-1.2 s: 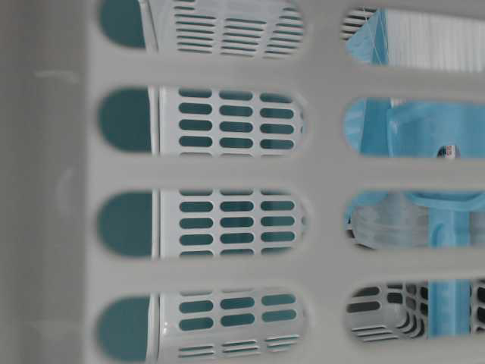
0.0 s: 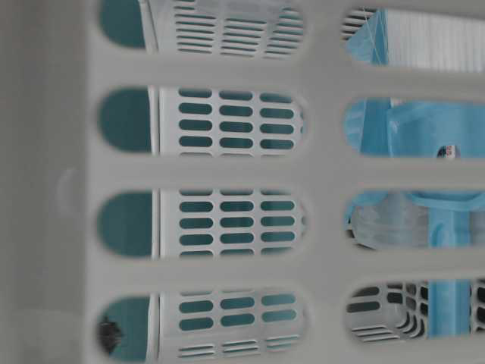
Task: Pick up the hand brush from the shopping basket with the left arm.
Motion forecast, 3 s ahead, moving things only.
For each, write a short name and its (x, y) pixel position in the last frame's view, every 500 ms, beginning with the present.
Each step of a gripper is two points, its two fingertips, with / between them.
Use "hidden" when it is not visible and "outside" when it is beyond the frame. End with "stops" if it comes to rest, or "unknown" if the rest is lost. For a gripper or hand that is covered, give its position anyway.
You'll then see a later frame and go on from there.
blue hand brush: (447, 159) (447, 159) (447, 159) (447, 159) (439, 157) (323, 143) (95, 121)
black robot gripper: outside outside outside (483, 315)/(462, 291) (483, 313)/(475, 290) (483, 318)/(464, 294) outside

